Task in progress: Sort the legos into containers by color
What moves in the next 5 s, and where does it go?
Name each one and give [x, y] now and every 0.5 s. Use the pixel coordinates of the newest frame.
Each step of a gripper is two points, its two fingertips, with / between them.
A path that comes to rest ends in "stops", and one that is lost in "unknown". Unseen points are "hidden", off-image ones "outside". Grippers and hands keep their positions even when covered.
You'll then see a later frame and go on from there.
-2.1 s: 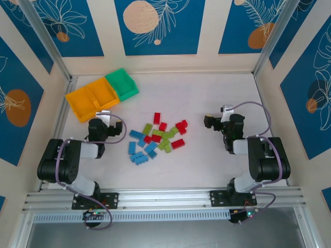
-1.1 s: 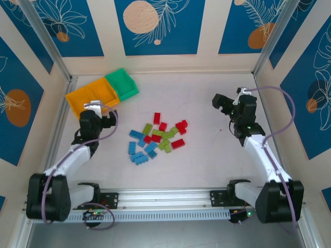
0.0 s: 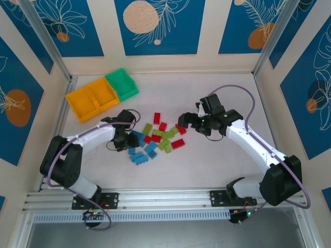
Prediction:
blue lego brick: [132, 148] [132, 147] [130, 147] hidden [82, 100] [86, 100] hidden hidden hidden hidden hidden
red lego brick: [157, 118] [157, 118] [157, 118] [157, 118] [157, 118] [157, 118] [155, 116] [144, 103] [133, 90] [125, 82] [122, 82]
robot's left gripper: [126, 149]/[136, 147] [127, 148]/[136, 147] [128, 149]/[133, 148] [93, 105]/[97, 102] [76, 101]/[83, 95] [100, 93]/[106, 89] [113, 116]/[123, 117] [101, 116]/[119, 117] [94, 116]/[113, 113] [96, 118]/[114, 114] [102, 121]/[119, 116]
robot's right gripper: [180, 124]/[196, 129] [177, 120]/[192, 124] [174, 120]/[190, 124] [171, 115]/[186, 119] [169, 115]/[185, 119] [165, 113]/[179, 117] [152, 115]/[165, 115] [155, 116]/[159, 116] [131, 83]/[135, 82] [122, 85]/[129, 81] [121, 86]/[131, 81]

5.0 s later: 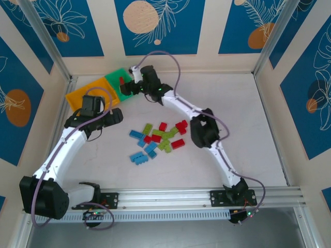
blue lego brick: [136, 135] [136, 135] [135, 134] [124, 126] [80, 101] [82, 105] [82, 105] [82, 105] [82, 105] [82, 105] hidden
green lego brick: [147, 129] [150, 126] [156, 118] [157, 116] [157, 116] [157, 116] [157, 116] [157, 116] [139, 104] [121, 93] [104, 92]
robot's left gripper: [101, 121]/[118, 115] [124, 138]/[139, 131] [133, 139]/[140, 133] [123, 127]/[128, 124] [80, 102]/[84, 99] [80, 98]/[86, 92] [141, 106]/[150, 105] [153, 113]/[162, 114] [153, 115]/[158, 116] [109, 87]/[113, 86] [98, 87]/[107, 83]
robot's right gripper: [121, 87]/[131, 82] [169, 104]/[182, 103] [173, 114]/[186, 115] [171, 112]/[184, 113] [170, 113]/[183, 114] [168, 111]/[182, 113] [174, 111]/[187, 116] [180, 113]/[194, 119] stops

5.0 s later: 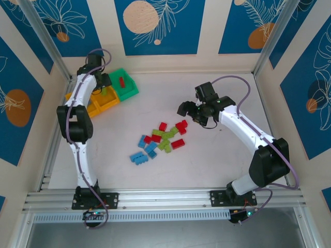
small red lego brick: [185, 123] [185, 123] [185, 123] [184, 120] [166, 102] [136, 82] [129, 85] [125, 92] stops
robot's left gripper: [98, 87]/[107, 83] [132, 94]/[141, 96] [132, 109]/[142, 114] [132, 109]/[142, 114] [124, 105]/[136, 108] [110, 105]/[125, 104] [111, 109]/[126, 108] [111, 109]/[126, 107] [131, 135]/[143, 136] [130, 154]/[141, 156] [128, 151]/[139, 152]
robot's right gripper: [181, 113]/[194, 120] [182, 122]/[195, 126] [181, 122]/[189, 125] [183, 120]/[187, 121] [169, 103]/[173, 105] [132, 81]/[135, 82] [126, 77]/[133, 77] [134, 78]/[141, 79] [175, 96]/[185, 98] [178, 105]/[189, 108] [176, 106]/[187, 109]

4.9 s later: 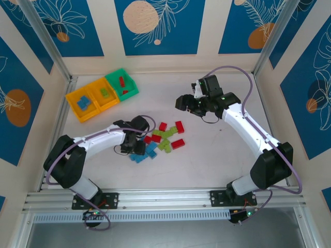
blue lego brick: [135, 156] [133, 155] [131, 156] [125, 161] [124, 162] [108, 134] [85, 107] hidden [81, 104] stops
robot's left gripper: [129, 151]/[139, 152] [129, 150]/[135, 150] [126, 151]/[134, 151] [123, 154]/[131, 153] [119, 162]/[129, 162] [114, 144]/[117, 143] [77, 101]/[81, 97] [93, 102]/[100, 97] [141, 131]/[150, 132] [143, 141]/[150, 144] [142, 128]/[147, 130]
robot's right gripper: [177, 106]/[188, 109] [173, 105]/[184, 108] [168, 107]/[179, 110] [167, 107]/[178, 109] [167, 107]/[178, 109] [157, 120]/[168, 122] [155, 120]/[166, 122] [156, 122]/[167, 124] [172, 125]/[183, 129] stops

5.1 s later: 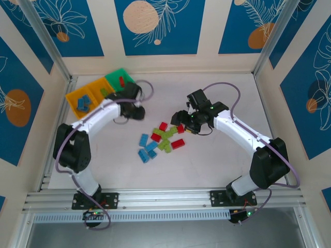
blue lego brick: [144, 140] [144, 140] [144, 140] [143, 140] [134, 134] [94, 105] hidden hidden hidden [85, 104] hidden
small red lego brick: [163, 127] [163, 127] [163, 127] [163, 127] [163, 127] [163, 127] [163, 127] [163, 126] [161, 122] [160, 119] hidden
robot's left gripper: [136, 116]/[141, 117] [113, 80]/[123, 79] [133, 113]/[145, 114] [138, 139]/[149, 141] [138, 139]/[144, 140] [88, 99]/[93, 97] [80, 98]/[89, 93] [121, 112]/[131, 113] [114, 113]/[127, 114] [107, 114]/[122, 115] [105, 116]/[122, 116]
robot's right gripper: [173, 124]/[185, 129] [173, 122]/[184, 127] [172, 120]/[183, 125] [172, 121]/[184, 126] [173, 120]/[184, 125] [173, 120]/[184, 125] [173, 121]/[185, 126] [161, 117]/[173, 121] [160, 124]/[168, 127] [156, 110]/[161, 112] [133, 83]/[138, 84]

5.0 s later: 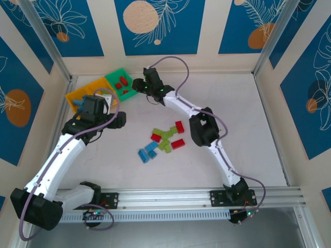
red lego brick: [179, 127] [179, 127] [179, 127] [179, 127] [179, 127] [179, 127] [179, 127] [179, 127] [179, 127] [174, 119] [167, 109]
blue lego brick: [143, 156] [143, 156] [143, 156] [143, 156] [140, 153] [129, 143] [92, 110] hidden hidden hidden hidden
robot's left gripper: [105, 116]/[122, 116] [106, 117]/[123, 118] [108, 119]/[125, 119] [130, 139]/[145, 139] [132, 157]/[146, 158] [131, 155]/[137, 155] [89, 99]/[94, 97] [73, 95]/[81, 88] [114, 100]/[124, 99] [120, 120]/[133, 121] [118, 118]/[133, 120]
robot's right gripper: [134, 84]/[138, 85] [125, 81]/[133, 79] [128, 83]/[138, 81] [164, 93]/[176, 95] [172, 113]/[184, 116] [173, 114]/[185, 118] [172, 113]/[185, 117] [172, 111]/[185, 115] [177, 118]/[189, 120] [177, 124]/[186, 125] [179, 124]/[183, 124]

